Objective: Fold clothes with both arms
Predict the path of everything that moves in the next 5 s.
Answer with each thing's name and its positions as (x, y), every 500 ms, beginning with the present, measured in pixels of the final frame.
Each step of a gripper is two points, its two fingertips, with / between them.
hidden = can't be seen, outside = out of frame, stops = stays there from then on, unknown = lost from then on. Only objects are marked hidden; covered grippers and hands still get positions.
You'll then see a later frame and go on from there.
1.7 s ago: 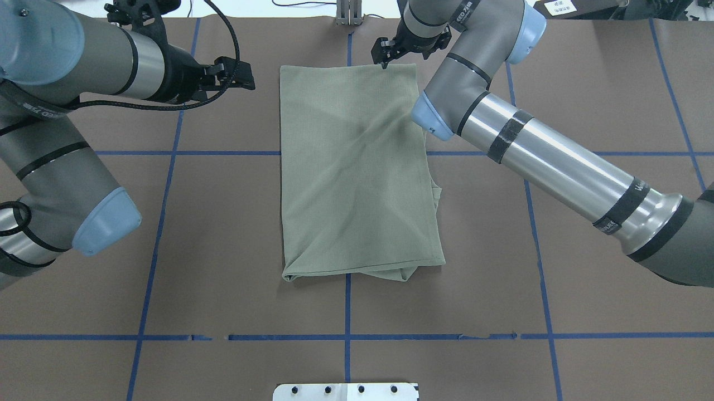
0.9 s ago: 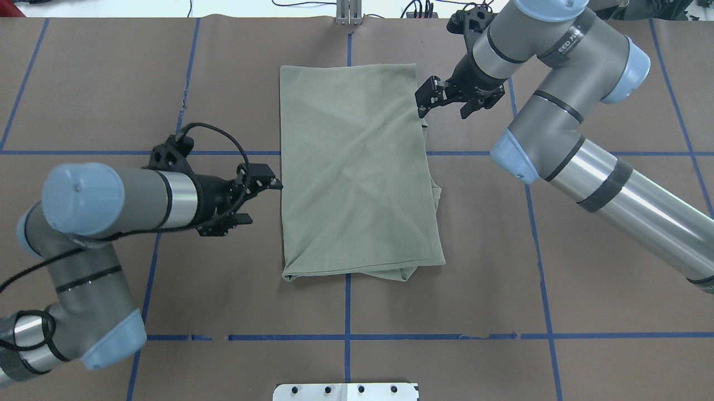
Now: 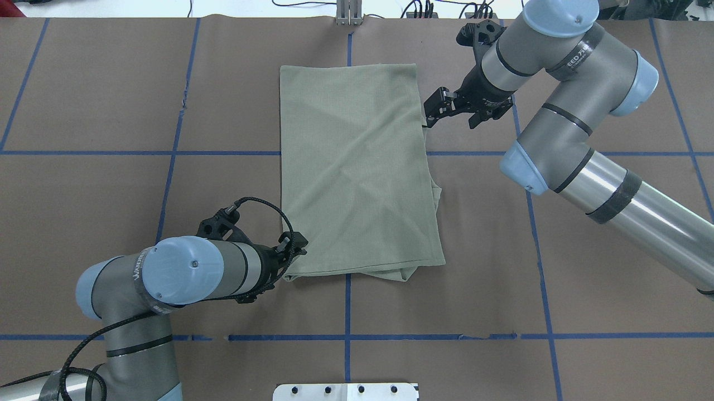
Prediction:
robot's left gripper: (273, 282)/(303, 251) (279, 284)/(308, 255) (287, 280)/(315, 252) (284, 277)/(310, 252) (285, 280)/(309, 256) (293, 277)/(307, 263) (300, 270)/(301, 269) (303, 279)/(305, 278) (304, 285)/(305, 283) stops
robot's right gripper: (430, 124)/(468, 125) (429, 125)/(467, 126) (429, 125)/(467, 126) (428, 125)/(467, 126) (428, 126)/(466, 126) (428, 126)/(467, 127) (426, 128)/(465, 130) (410, 158)/(450, 166) (411, 210)/(450, 226) (410, 245)/(450, 264) (407, 263)/(446, 282)

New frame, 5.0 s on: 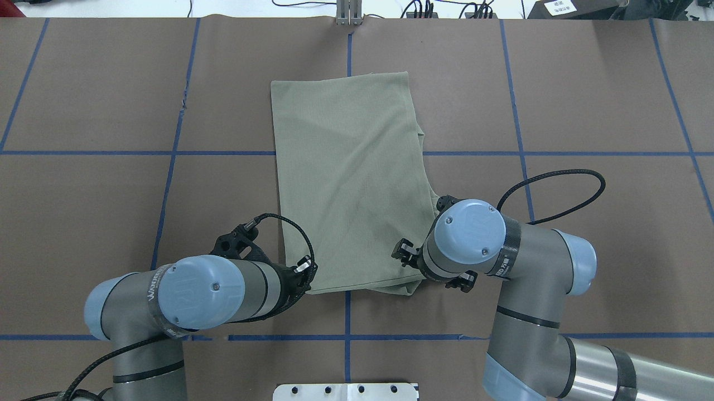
olive green shirt: (354, 187) (354, 188) (353, 189) (352, 189) (352, 189) (351, 189) (347, 205) (343, 237) (341, 222) (339, 207) (338, 195)
robot's left gripper: (305, 286)/(306, 285) (305, 287)/(306, 286) (305, 287)/(306, 286) (306, 287)/(307, 286) (305, 287)/(307, 286) (305, 287)/(307, 286) (306, 300)/(308, 299) (299, 348)/(300, 347) (289, 317)/(291, 316) (286, 236)/(287, 235) (276, 176)/(278, 175)
robot's right gripper: (407, 263)/(446, 282) (405, 270)/(444, 288) (405, 275)/(444, 293) (405, 278)/(442, 295) (410, 279)/(424, 285) (409, 274)/(410, 275) (410, 277)/(411, 278) (407, 321)/(408, 322) (404, 278)/(405, 279) (378, 193)/(379, 194) (372, 140)/(373, 141)

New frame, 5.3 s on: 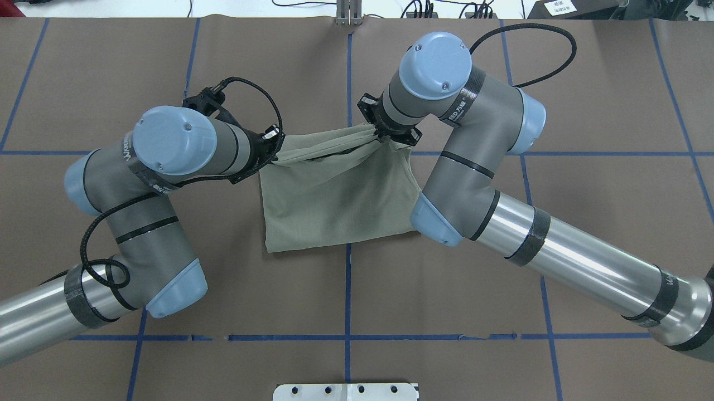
robot's left gripper: (272, 158)/(273, 157) (269, 144)/(271, 142) (245, 122)/(269, 100) (230, 114)/(262, 88) (152, 89)/(193, 76) (44, 81)/(92, 88) outside/(48, 114) outside outside outside outside
robot's right gripper: (379, 131)/(380, 132) (370, 123)/(371, 123) (379, 102)/(394, 114) (386, 76)/(421, 99) (461, 65)/(501, 80) (570, 78)/(617, 75) (638, 100)/(683, 90) (672, 114)/outside outside outside outside

